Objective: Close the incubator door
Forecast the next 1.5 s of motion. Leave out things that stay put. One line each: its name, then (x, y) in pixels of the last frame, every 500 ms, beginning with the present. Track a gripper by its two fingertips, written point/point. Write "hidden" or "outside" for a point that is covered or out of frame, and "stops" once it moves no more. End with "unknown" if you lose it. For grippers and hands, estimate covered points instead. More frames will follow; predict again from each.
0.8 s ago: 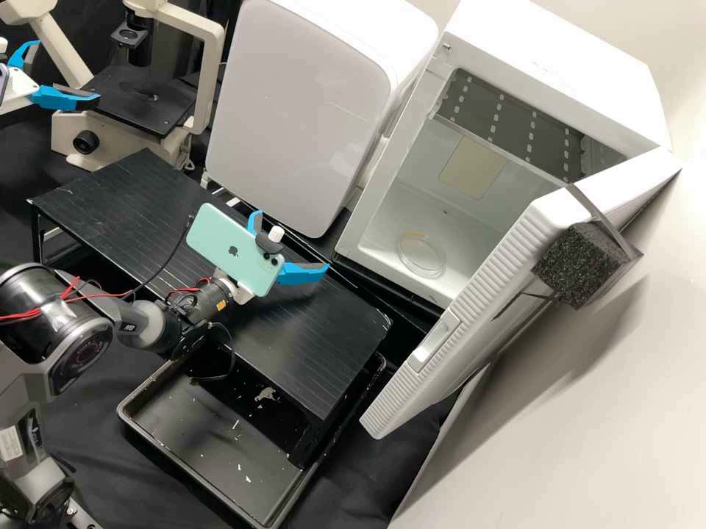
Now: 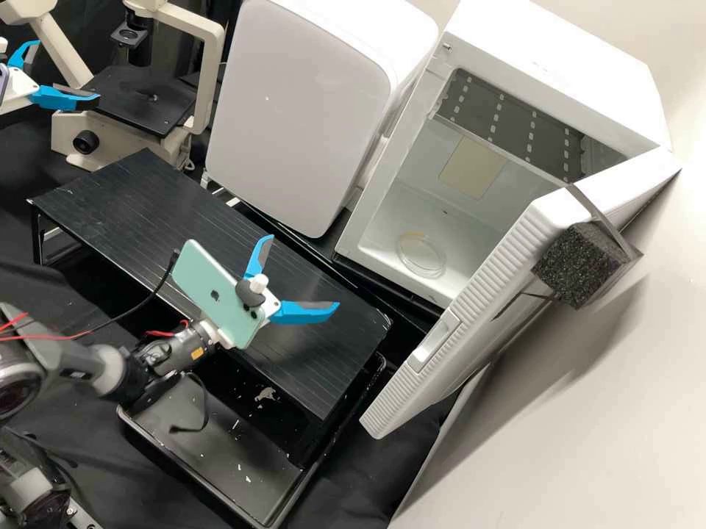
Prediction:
right gripper: (272, 236)/(339, 304) (314, 298)/(363, 410) (368, 342)/(406, 457) (373, 327)/(414, 435)

